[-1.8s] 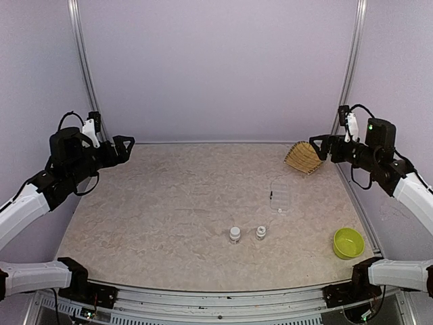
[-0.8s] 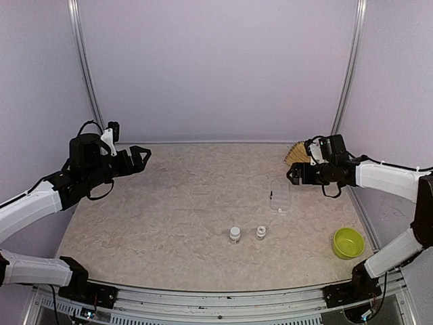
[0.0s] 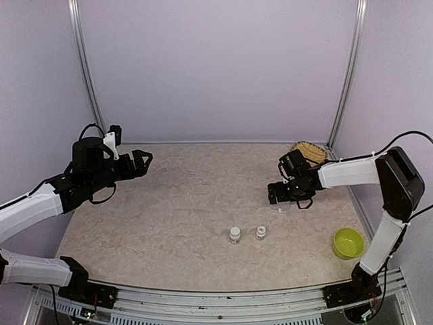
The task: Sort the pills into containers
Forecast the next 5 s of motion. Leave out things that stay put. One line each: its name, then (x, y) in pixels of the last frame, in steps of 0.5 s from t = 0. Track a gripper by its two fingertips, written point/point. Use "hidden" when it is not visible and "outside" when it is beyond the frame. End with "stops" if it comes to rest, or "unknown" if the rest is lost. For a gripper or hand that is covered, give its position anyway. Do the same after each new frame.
clear plastic pill organizer: (280, 196) (280, 196) (280, 195) (264, 175) (242, 171) (230, 169) (222, 166) (219, 165) (222, 166) (223, 169) (220, 173)
robot's left gripper: (129, 160)/(151, 156) (129, 164)/(151, 159) (129, 166)/(151, 162) (142, 166)/(164, 165) (178, 176)/(197, 175) (195, 176)/(209, 169) (208, 176)/(216, 169) (213, 172)/(217, 166) (213, 173)/(216, 169) (213, 175)/(217, 171) (210, 183)/(220, 177)
robot's right gripper: (269, 197)/(293, 195) (269, 203)/(293, 199) (272, 202)/(290, 199) (260, 181)/(277, 179) (240, 183)/(254, 177) (228, 186)/(243, 177) (221, 181)/(236, 173) (218, 180)/(232, 172) (220, 182)/(234, 174) (221, 184)/(236, 177) (221, 189)/(235, 181)

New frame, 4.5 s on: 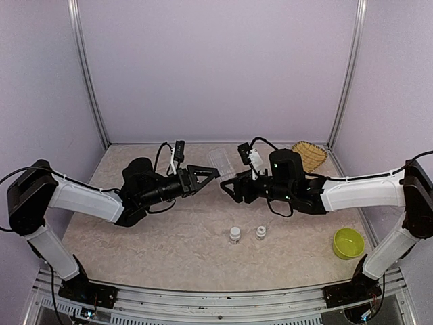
clear plastic pill organizer: (223, 169) (220, 173) (217, 177) (216, 178) (218, 181) (218, 180) (215, 181) (211, 174) (210, 176) (210, 183) (216, 187)
robot's left gripper: (213, 176)/(217, 171) (210, 182)/(221, 176) (215, 180)/(222, 176) (217, 183)/(221, 180) (217, 182)/(220, 180) (215, 175)/(217, 173) (213, 177)/(215, 175) (207, 169)/(208, 167) (206, 169)/(207, 167) (206, 174)/(208, 170) (196, 176)/(201, 170)
robot's right gripper: (221, 185)/(236, 177) (220, 190)/(235, 181) (217, 191)/(233, 182) (216, 194)/(233, 182) (216, 195)/(236, 181) (228, 189)/(236, 184) (222, 191)/(226, 191) (214, 197)/(216, 197) (212, 191)/(212, 192) (212, 193)/(212, 193) (222, 190)/(222, 191)

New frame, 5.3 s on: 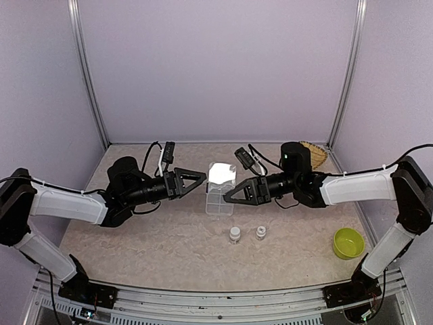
clear plastic pill organizer: (221, 189) (224, 191) (226, 191) (227, 192) (229, 191) (229, 190) (229, 189) (229, 190) (229, 192) stops
robot's left gripper: (202, 180)/(205, 176) (208, 186)/(209, 184) (212, 192)/(212, 191) (214, 191)/(214, 191) (214, 191)/(216, 190) (208, 187)/(212, 185) (214, 194)/(218, 191) (216, 192)/(219, 190) (214, 191)/(217, 189) (215, 190)/(219, 189) (207, 189)/(212, 188)
robot's right gripper: (226, 198)/(225, 198) (230, 201)/(228, 201) (231, 200)/(230, 200) (233, 201)/(232, 200) (234, 199)/(234, 199) (234, 199)/(235, 199) (234, 196)/(234, 196) (233, 198)/(233, 198) (234, 198)/(235, 198) (234, 202)/(235, 202) (234, 202)/(235, 203)

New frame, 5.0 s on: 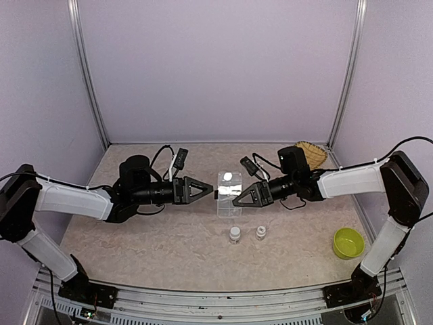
clear plastic pill organizer: (229, 194) (229, 191) (229, 192) (228, 194) (228, 195) (227, 195) (209, 196) (190, 196) stops
robot's left gripper: (207, 190)/(212, 189) (212, 196)/(216, 195) (214, 196)/(216, 195) (212, 192)/(213, 192) (212, 192)/(214, 191) (213, 195)/(213, 195) (208, 193)/(209, 193) (196, 188)/(196, 188) (193, 187)/(193, 186) stops
robot's right gripper: (234, 202)/(235, 202) (233, 200)/(233, 200) (233, 200)/(232, 200) (233, 203)/(233, 203) (232, 202)/(232, 202) (232, 203)/(232, 203) (227, 198)/(234, 197) (211, 215)/(225, 196) (200, 210)/(217, 187) (195, 201)/(210, 185) (192, 200)/(207, 185)

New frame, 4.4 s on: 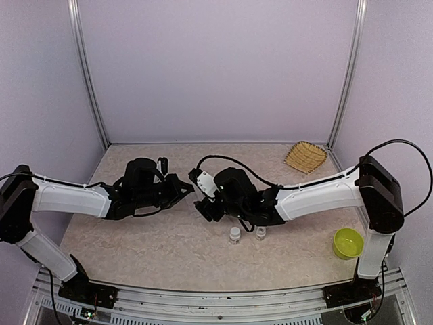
clear plastic pill organizer: (194, 197) (193, 197) (191, 198) (191, 201) (192, 207) (192, 210) (193, 210) stops
robot's left gripper: (191, 188)/(192, 188) (190, 187)/(190, 186) (189, 185)/(190, 185) (189, 184)/(190, 183) (187, 187)/(192, 182) (173, 190)/(181, 181) (169, 206)/(179, 199) (171, 210)/(180, 203) (171, 210)/(180, 203) (171, 210)/(180, 203) (167, 207)/(176, 200)
robot's right gripper: (195, 204)/(211, 187) (193, 200)/(208, 185) (193, 201)/(206, 188) (194, 198)/(202, 190) (194, 194)/(199, 189) (199, 200)/(209, 191) (199, 196)/(212, 186) (205, 197)/(216, 192) (204, 206)/(211, 203) (205, 206)/(208, 205) (209, 205)/(210, 205)

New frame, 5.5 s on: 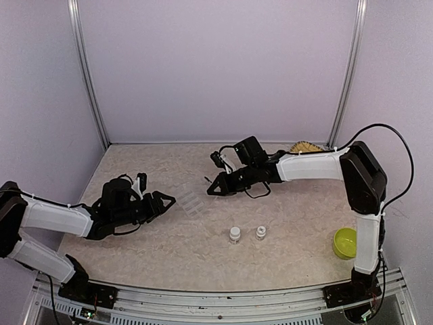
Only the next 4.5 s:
clear plastic pill organizer: (194, 197) (194, 190) (194, 191) (195, 188) (195, 184) (196, 181) (196, 190) (196, 193) (197, 195) (197, 197)
robot's left gripper: (165, 206)/(174, 200) (172, 201)/(180, 194) (177, 195)/(183, 190) (180, 190)/(183, 187) (181, 188)/(183, 186) (181, 185)/(182, 184) (184, 191)/(186, 189) (186, 193)/(188, 192) (188, 198)/(190, 196) (189, 198)/(191, 196)
robot's right gripper: (208, 193)/(210, 193) (207, 184)/(208, 184) (207, 186)/(208, 186) (208, 184)/(209, 184) (207, 182)/(212, 182) (208, 178)/(217, 178) (208, 184)/(217, 183) (203, 189)/(211, 187) (199, 191)/(207, 188) (199, 186)/(208, 183)

